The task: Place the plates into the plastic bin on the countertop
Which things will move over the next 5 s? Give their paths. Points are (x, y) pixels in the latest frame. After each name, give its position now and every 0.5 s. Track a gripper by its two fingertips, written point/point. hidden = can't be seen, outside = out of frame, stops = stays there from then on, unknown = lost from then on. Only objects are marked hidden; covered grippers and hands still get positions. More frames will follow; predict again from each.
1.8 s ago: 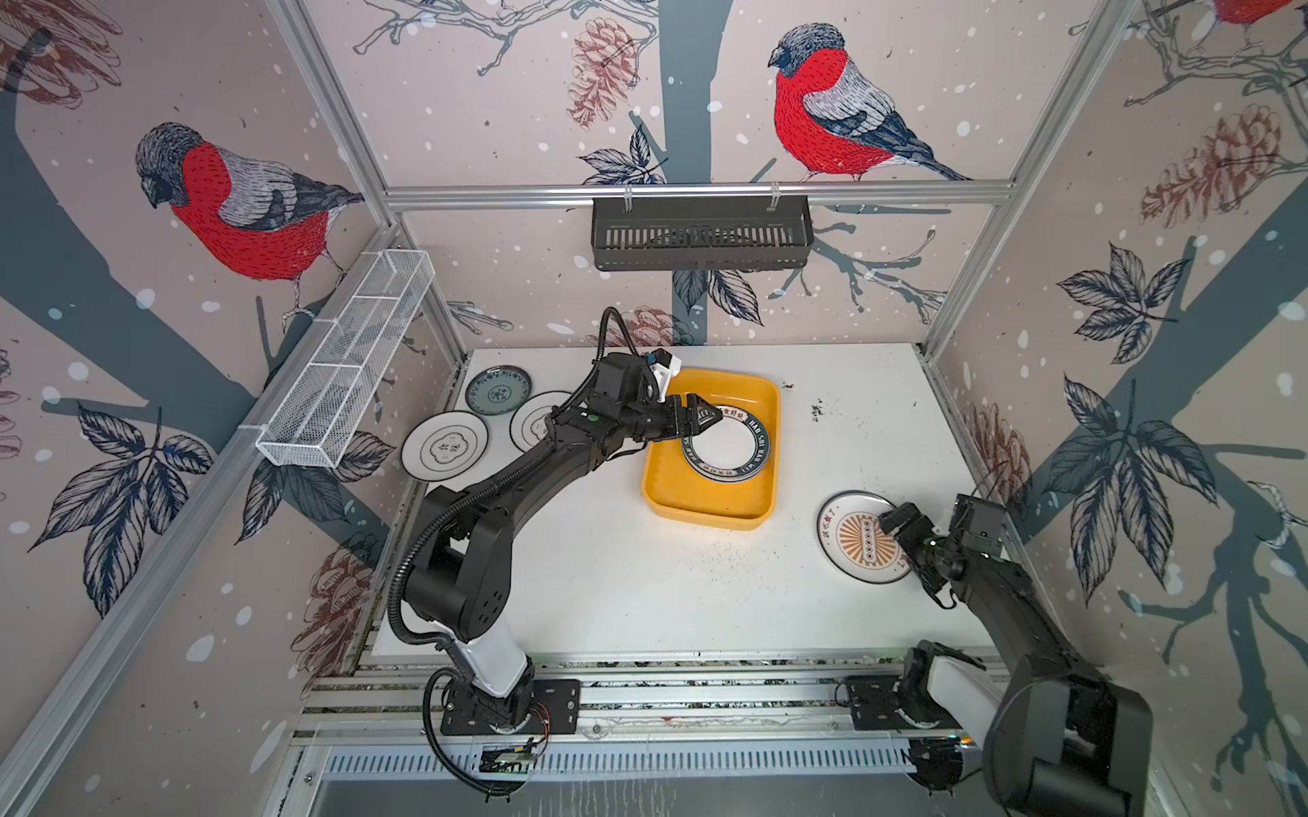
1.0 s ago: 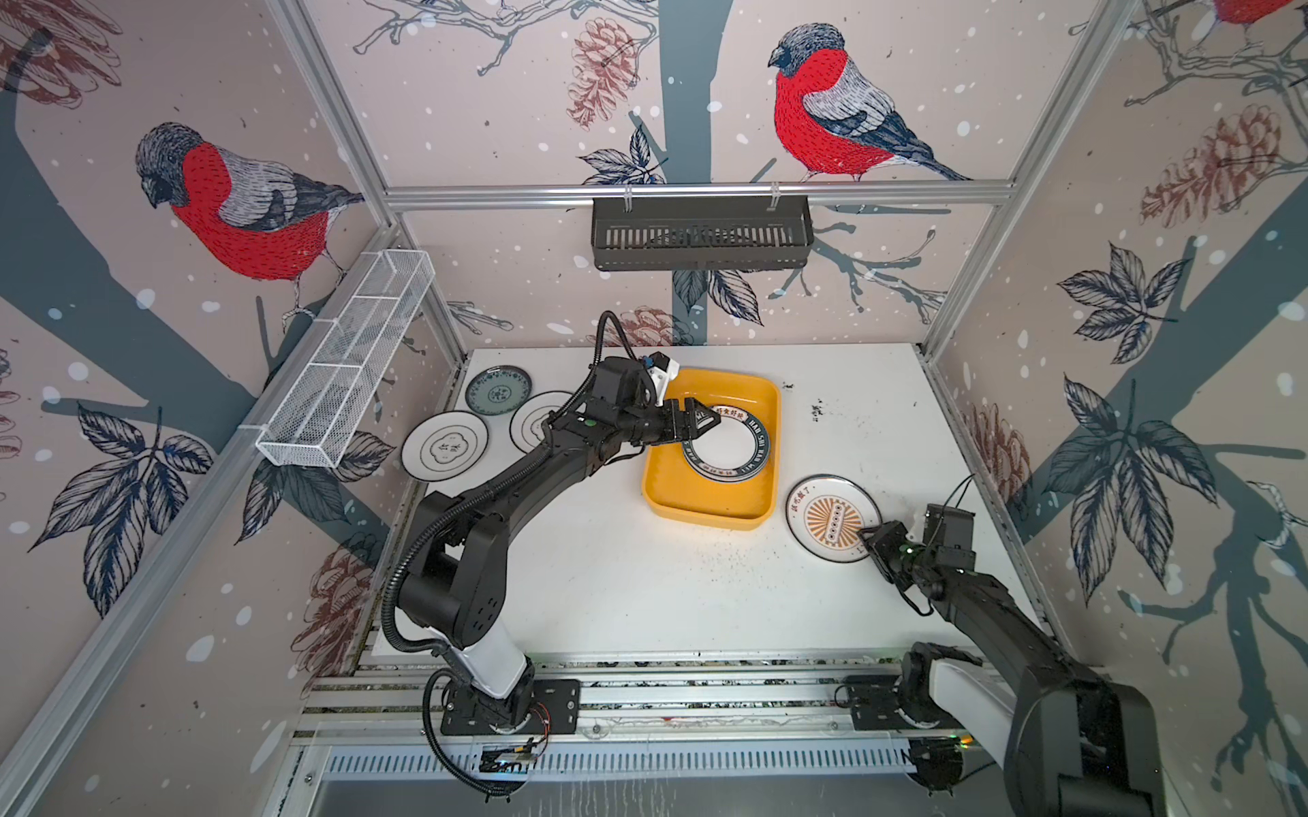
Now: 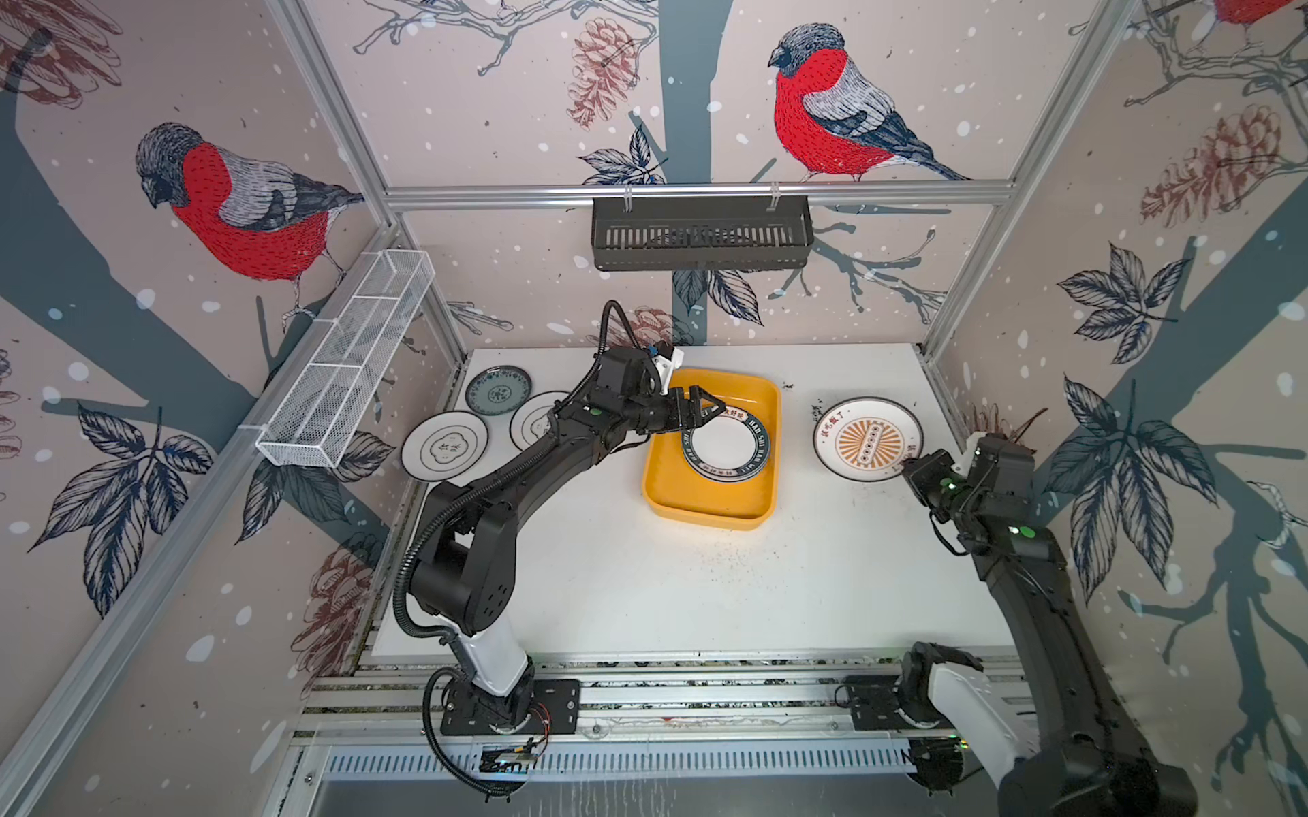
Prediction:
plate with orange sunburst pattern: (869, 439) (771, 390) (738, 384) (738, 384) (730, 388) (718, 411) (721, 424) (723, 431) stops
robot's left gripper: (696, 413)/(724, 407) (699, 411)/(721, 400) (693, 392)/(702, 383) (697, 386)/(698, 385) (691, 391)/(692, 390) (681, 407)/(682, 405) (687, 418)/(689, 417) (691, 423)/(696, 420) (688, 432)/(704, 424) (687, 435)/(712, 427) (676, 421)/(707, 414)
robot's right gripper: (905, 461)/(907, 464) (813, 402)/(815, 404) (779, 391)/(781, 392) (776, 387)/(783, 395) (783, 364)/(811, 391) (831, 326)/(861, 352) (827, 315)/(858, 340) (826, 317)/(856, 342) (826, 322)/(854, 348) stops

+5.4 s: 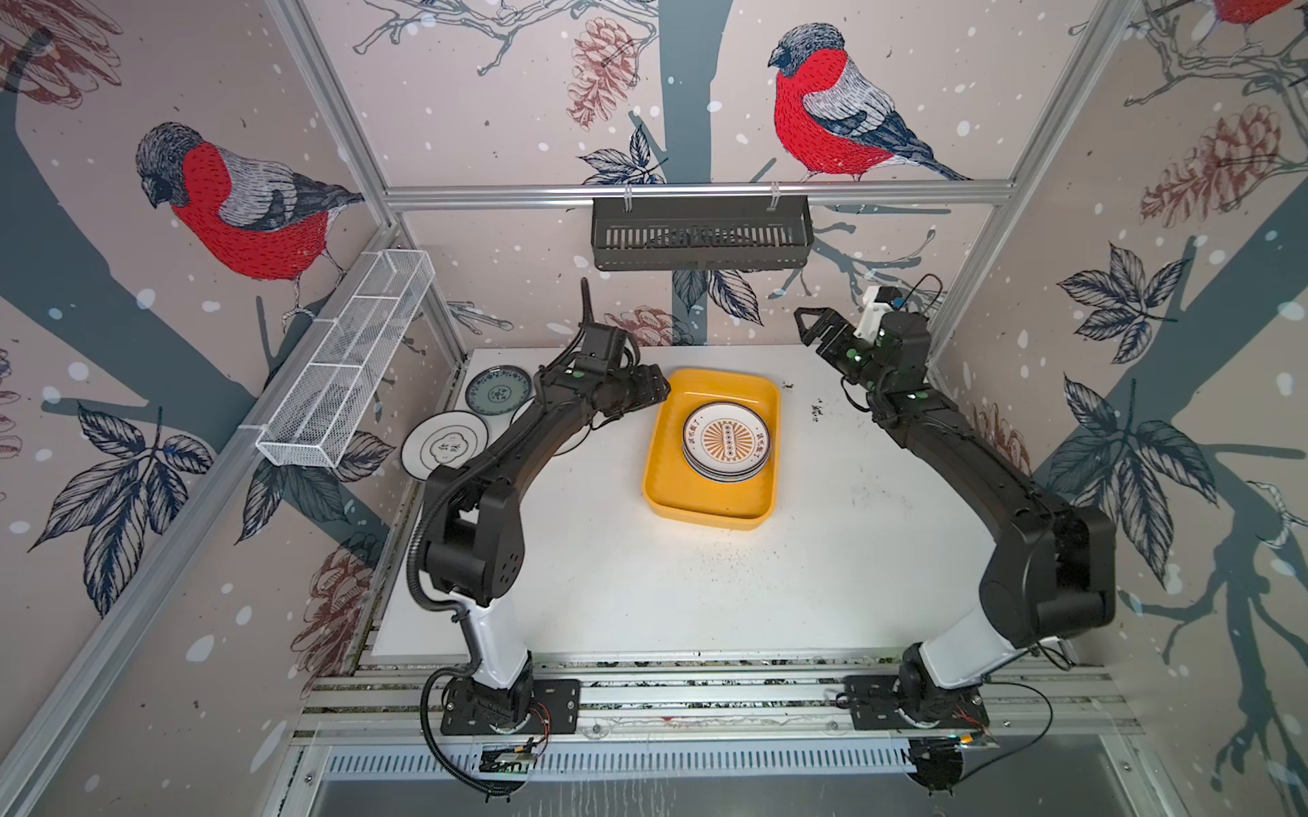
white plate with thin dark rim: (550, 423) (550, 423) (550, 423) (550, 423) (550, 423) (553, 424) (549, 415) (566, 388) (668, 376) (720, 403) (725, 422)
robot's left gripper: (638, 400)/(669, 388) (564, 461)/(593, 429) (532, 487)/(550, 447) (536, 482)/(545, 446) (545, 458)/(549, 433) (544, 456)/(544, 455) (540, 454)/(540, 451) (550, 421)/(550, 419) (640, 393)/(642, 392) (687, 413)/(688, 412) (691, 432)/(693, 431)
robot's right gripper: (797, 312)/(825, 335) (717, 315)/(740, 329) (643, 333)/(663, 331) (627, 352)/(652, 339) (638, 344)/(669, 330) (647, 343)/(682, 331) (662, 340)/(698, 332) (733, 336)/(775, 343) (824, 358)/(865, 385) (887, 376)/(929, 412) (869, 377)/(912, 409)

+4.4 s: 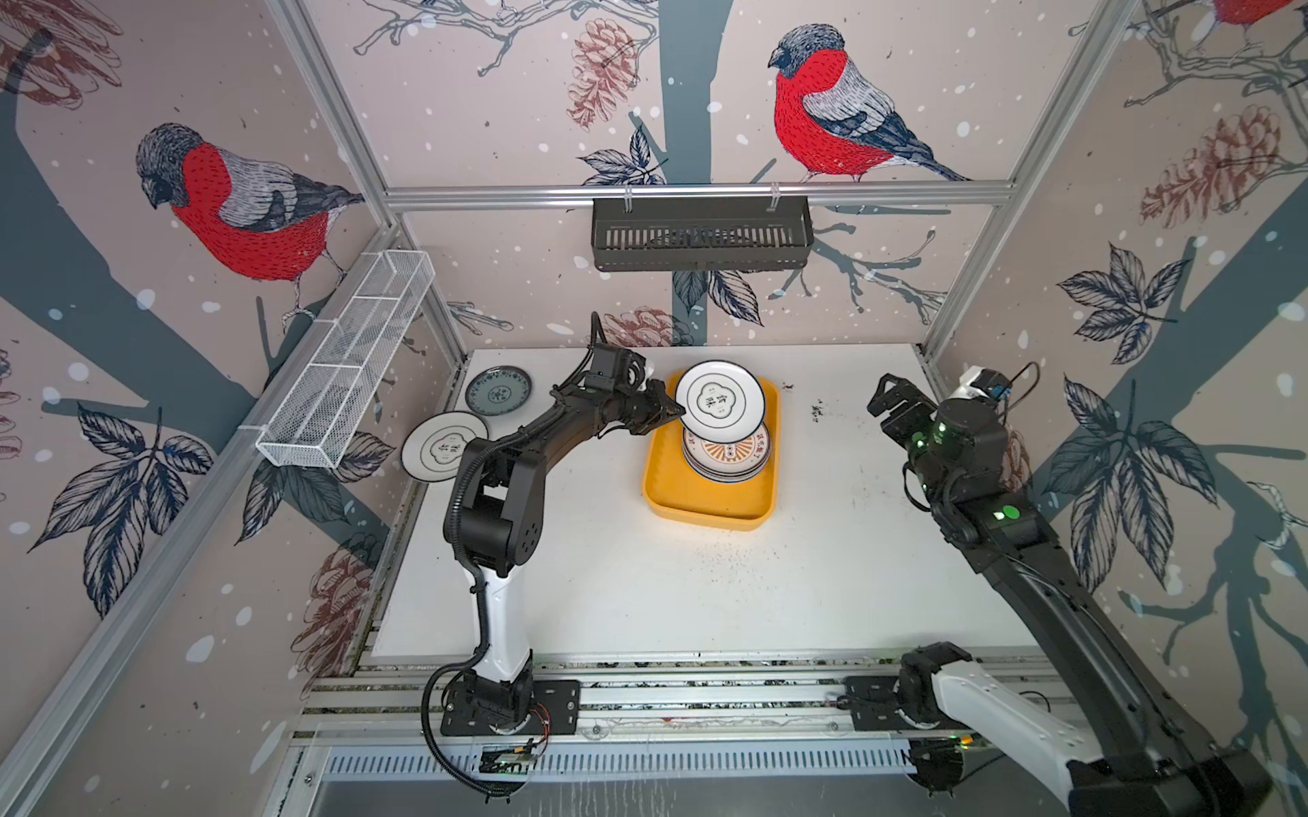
white plate with thin dark rim: (719, 400) (725, 419) (729, 431) stops
robot's left gripper: (683, 411)/(685, 410) (690, 431)/(692, 430) (693, 434)/(695, 433) (693, 434)/(698, 431) (686, 433)/(703, 426) (672, 423)/(699, 417) (623, 437)/(655, 424) (541, 493)/(568, 459) (494, 531)/(500, 488) (473, 524)/(471, 485) (470, 502)/(461, 472)
robot's right gripper: (885, 377)/(927, 412) (871, 376)/(913, 408) (870, 375)/(912, 407) (874, 374)/(917, 407) (878, 381)/(921, 414) (874, 382)/(918, 415) (813, 359)/(857, 383) (731, 346)/(772, 358) (702, 342)/(741, 351) (660, 353)/(695, 354) (647, 354)/(683, 350)

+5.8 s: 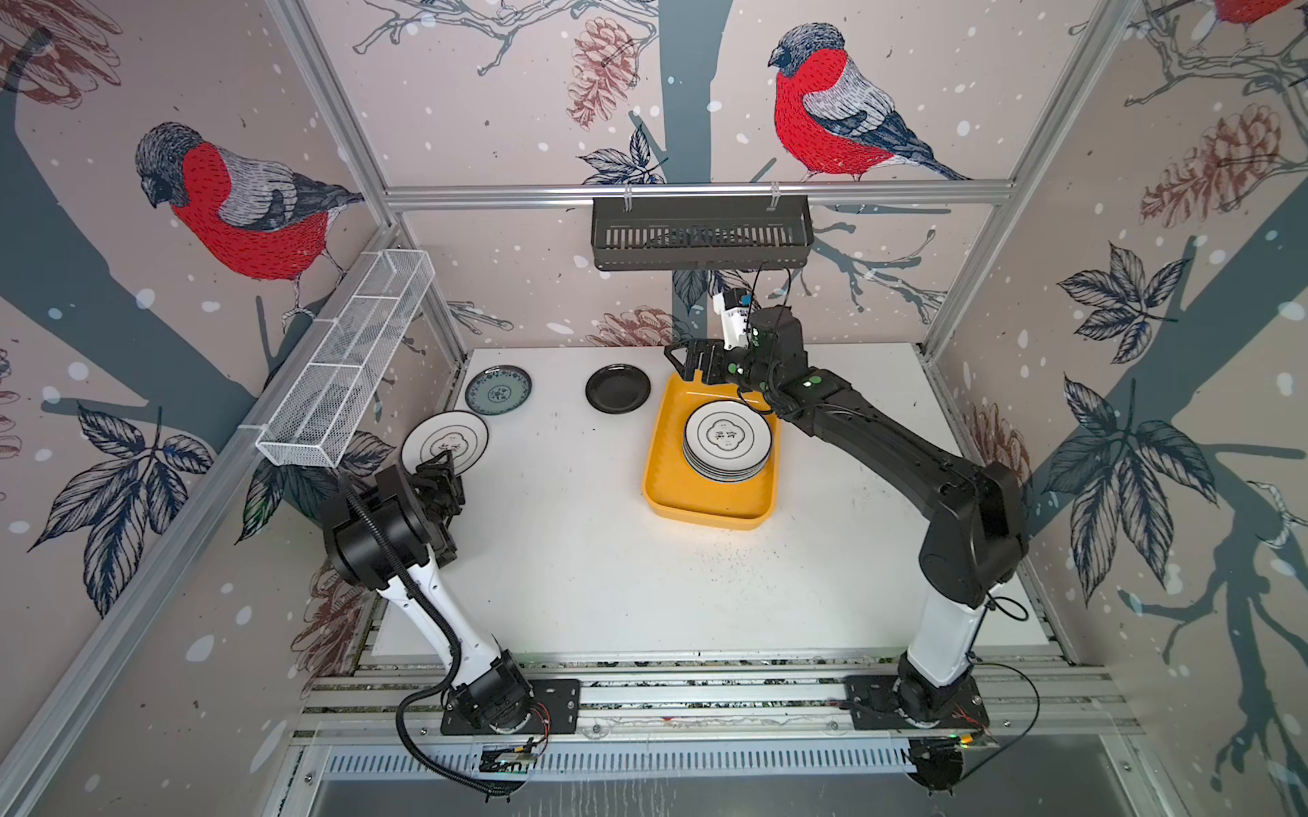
white plate with thin dark rim: (444, 445) (444, 443) (453, 445) (495, 438) (566, 413) (651, 397) (704, 413) (722, 426) stops
robot's left gripper: (458, 475)/(450, 453) (456, 472)/(454, 469) (462, 480)/(461, 478) (490, 471)/(489, 469) (550, 437)/(551, 435) (623, 417)/(624, 415) (676, 428)/(677, 426) (693, 438)/(695, 436) (697, 438)/(698, 437) (692, 437)/(700, 432) (690, 433)/(711, 425)
robot's right gripper: (665, 349)/(703, 349) (678, 340)/(717, 341) (682, 344)/(721, 345) (704, 357)/(744, 358) (752, 362)/(795, 372) (806, 370)/(849, 391) (835, 385)/(880, 409) (847, 384)/(891, 411) stops

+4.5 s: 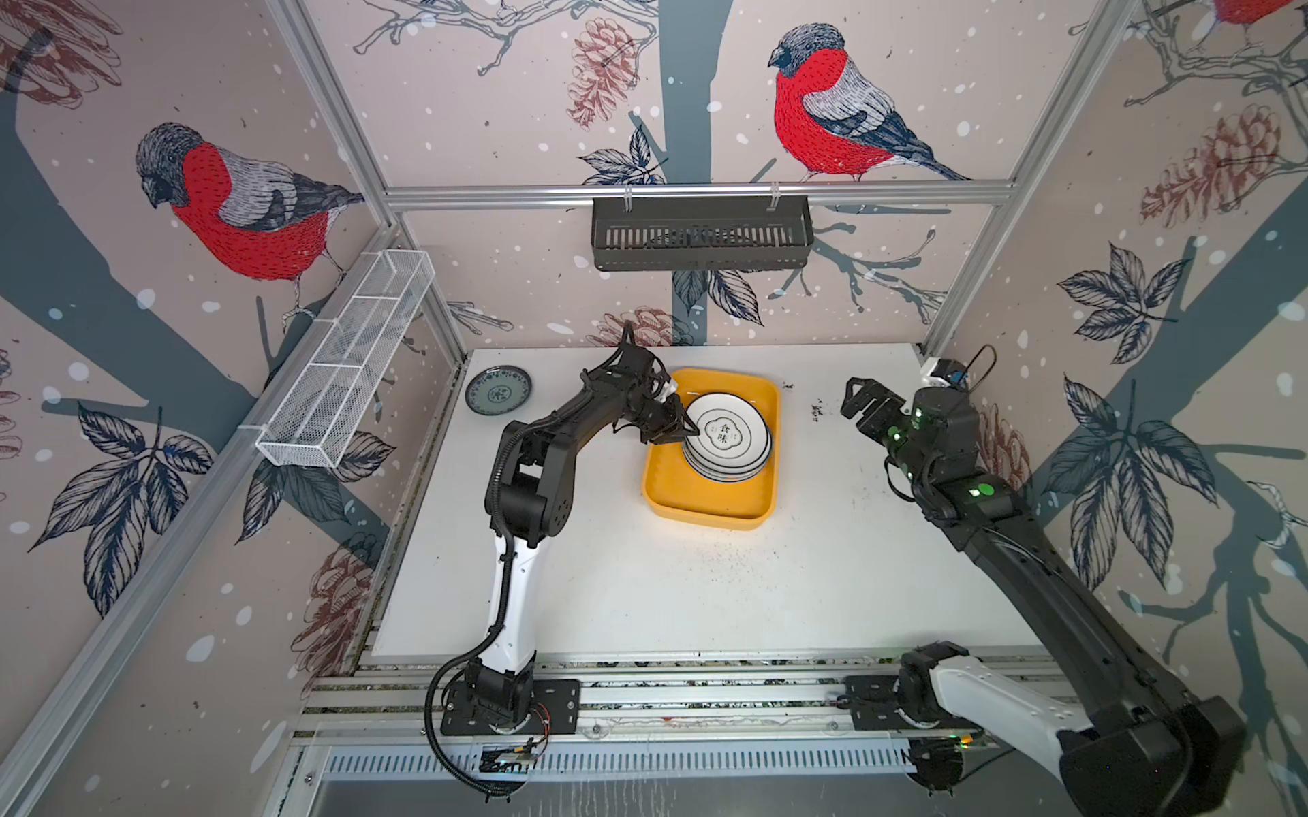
robot's left gripper: (692, 437)/(700, 432) (690, 433)/(711, 425) (689, 440)/(714, 436) (685, 435)/(713, 433) (686, 437)/(715, 437) (687, 432)/(718, 434) (660, 397)/(692, 391) (585, 406)/(614, 381) (571, 410)/(591, 384) (585, 409)/(599, 388) (599, 403)/(606, 394)
robot's right gripper: (851, 381)/(895, 409) (854, 378)/(897, 406) (853, 378)/(897, 406) (851, 377)/(894, 405) (848, 376)/(891, 403) (841, 372)/(884, 398) (831, 361)/(872, 387) (763, 337)/(803, 354) (694, 330)/(729, 337) (689, 316)/(723, 323) (701, 314)/(736, 322)

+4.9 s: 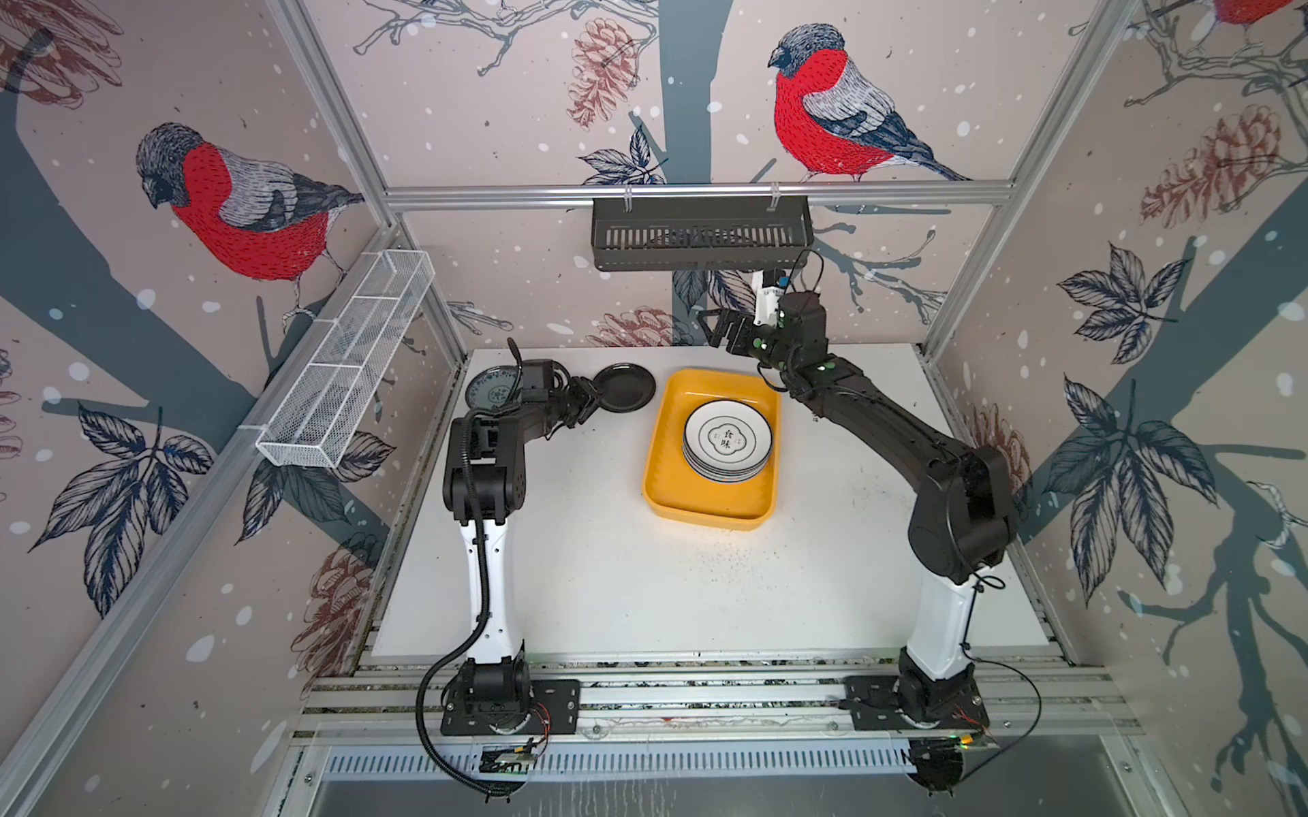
small black plate: (623, 388) (619, 388) (617, 378) (654, 370) (701, 408) (724, 426) stops
robot's left gripper: (599, 403)/(608, 390) (598, 407)/(599, 406) (595, 399)/(596, 397) (624, 384)/(625, 383) (669, 413)/(671, 411) (695, 426)/(696, 425) (697, 431)/(698, 430) (699, 431)/(701, 430) (696, 427)/(703, 424) (688, 423)/(707, 416) (674, 406)/(711, 394)
robot's right gripper: (699, 314)/(734, 322) (705, 314)/(740, 322) (719, 325)/(756, 334) (762, 342)/(803, 356) (812, 371)/(856, 393) (835, 387)/(880, 412) (845, 385)/(890, 412) (850, 383)/(895, 411) (848, 379)/(893, 406) stops

